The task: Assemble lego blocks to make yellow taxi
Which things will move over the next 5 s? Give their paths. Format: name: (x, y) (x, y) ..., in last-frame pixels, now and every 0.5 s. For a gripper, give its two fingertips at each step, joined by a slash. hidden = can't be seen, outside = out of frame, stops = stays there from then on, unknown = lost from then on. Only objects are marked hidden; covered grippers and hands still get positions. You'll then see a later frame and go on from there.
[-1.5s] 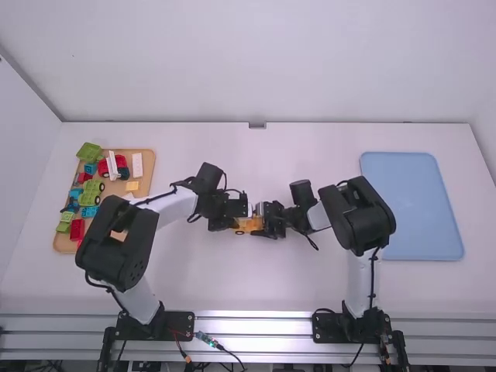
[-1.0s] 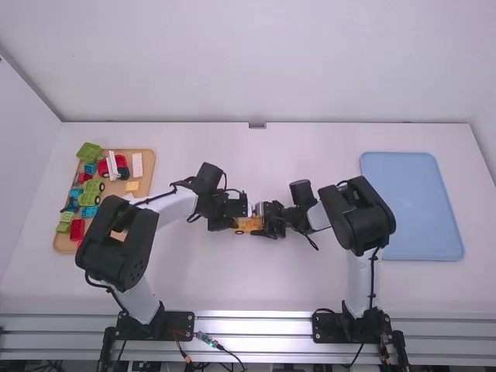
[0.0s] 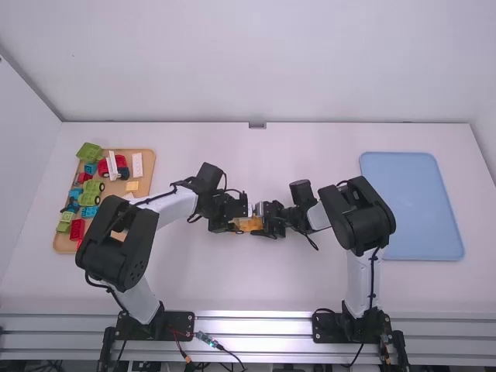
robot's left gripper: (238, 215)/(238, 229) (236, 206)/(238, 234) (234, 190)/(235, 221) (244, 212)/(244, 212) (243, 218)/(243, 218) (245, 215)/(245, 215) (244, 216)/(244, 216) (237, 208)/(237, 208) (201, 162)/(221, 182) (112, 146)/(145, 143) (113, 168)/(143, 157)
robot's right gripper: (252, 231)/(251, 214) (252, 231)/(252, 214) (252, 231)/(252, 214) (252, 231)/(251, 214) (252, 231)/(252, 213) (252, 230)/(252, 212) (252, 228)/(253, 210) (252, 226)/(253, 209) (252, 226)/(253, 208) (255, 227)/(260, 199) (270, 198)/(288, 172)

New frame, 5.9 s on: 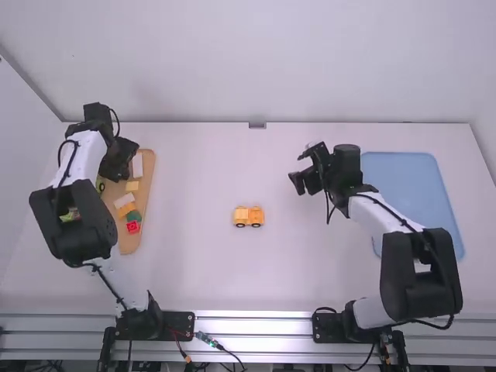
yellow lego block: (133, 186) (133, 186) (133, 186) hidden hidden hidden hidden hidden hidden (277, 204) (290, 218)
robot's left gripper: (119, 176)/(132, 155) (130, 188)/(136, 170) (135, 190)/(139, 176) (135, 188)/(139, 177) (133, 189)/(139, 180) (135, 190)/(139, 183) (132, 192)/(135, 187) (137, 172)/(142, 167) (215, 147)/(223, 148) (265, 184)/(268, 190) (286, 210)/(286, 218)
robot's right gripper: (290, 174)/(315, 160) (289, 178)/(314, 164) (289, 179)/(314, 163) (289, 179)/(314, 163) (289, 178)/(314, 164) (289, 178)/(314, 164) (289, 178)/(314, 163) (289, 176)/(314, 161) (306, 168)/(334, 162) (342, 172)/(372, 173) (333, 184)/(363, 181)

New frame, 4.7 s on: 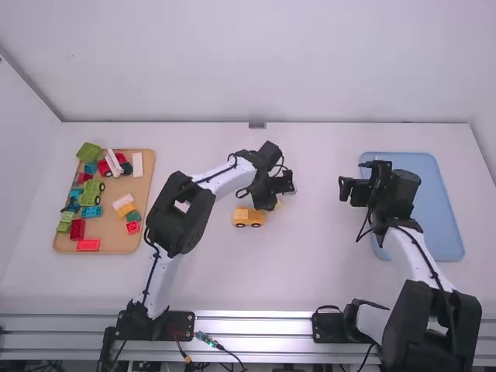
yellow lego block: (277, 204) (289, 218) (286, 219) stops
robot's left gripper: (268, 200)/(269, 206) (281, 213)/(282, 220) (280, 214)/(280, 221) (281, 210)/(281, 221) (278, 197)/(280, 226) (251, 162)/(257, 193) (246, 182)/(252, 214) (245, 188)/(248, 220) (243, 191)/(245, 222) (243, 201)/(244, 230) (242, 201)/(243, 229)
robot's right gripper: (341, 177)/(371, 177) (334, 187)/(364, 181) (330, 195)/(357, 182) (326, 196)/(351, 181) (325, 198)/(350, 182) (303, 207)/(322, 183) (281, 210)/(297, 186) (281, 221)/(291, 193) (279, 226)/(287, 199) (279, 225)/(284, 202) (280, 224)/(282, 205)

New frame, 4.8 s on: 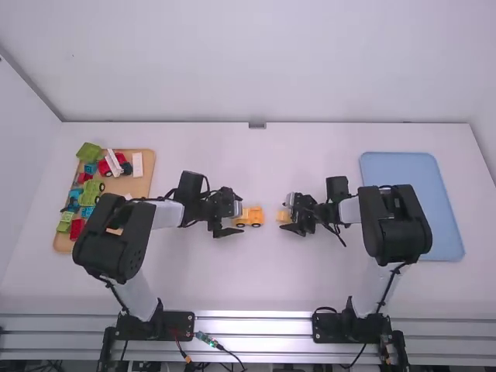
yellow lego block: (284, 217) (284, 217) (284, 216) (283, 217) (282, 217) (282, 217) (282, 216) (280, 215) (275, 211) (269, 211) (263, 211)
robot's right gripper: (280, 226)/(283, 205) (280, 223)/(282, 207) (281, 223)/(283, 207) (281, 222)/(282, 210) (281, 221)/(282, 212) (281, 221)/(282, 212) (280, 221)/(282, 212) (280, 220)/(281, 211) (273, 215)/(273, 207) (270, 213)/(270, 204) (258, 215)/(258, 207)

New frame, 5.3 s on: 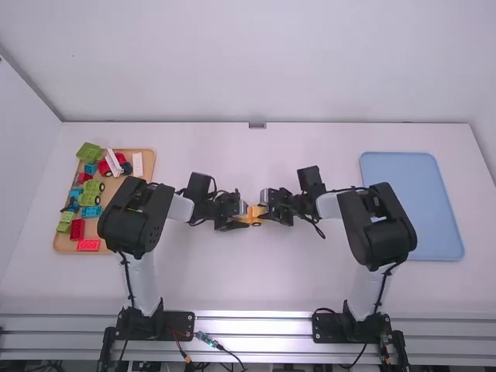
robot's right gripper: (258, 215)/(258, 207) (254, 217)/(254, 209) (254, 221)/(254, 208) (255, 224)/(254, 201) (254, 211)/(254, 211) (253, 213)/(253, 213) (250, 215)/(250, 215) (251, 212)/(251, 212) (259, 210)/(259, 210) (282, 190)/(293, 165) (283, 193)/(302, 172)

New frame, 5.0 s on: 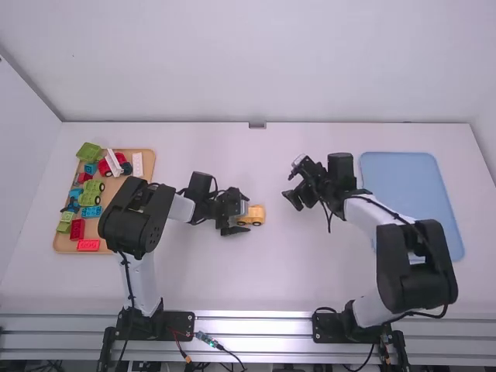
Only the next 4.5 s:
robot's left gripper: (249, 201)/(250, 229) (226, 184)/(232, 213) (140, 179)/(162, 202) (106, 186)/(130, 200) (102, 186)/(131, 196) (94, 185)/(126, 185) (106, 182)/(135, 173) (115, 185)/(136, 203) (101, 194)/(121, 215) (107, 207)/(123, 224)
robot's right gripper: (283, 193)/(302, 172) (289, 189)/(310, 170) (291, 184)/(314, 165) (303, 173)/(327, 156) (303, 173)/(327, 155) (304, 170)/(328, 152) (305, 172)/(329, 153) (309, 171)/(333, 152) stops

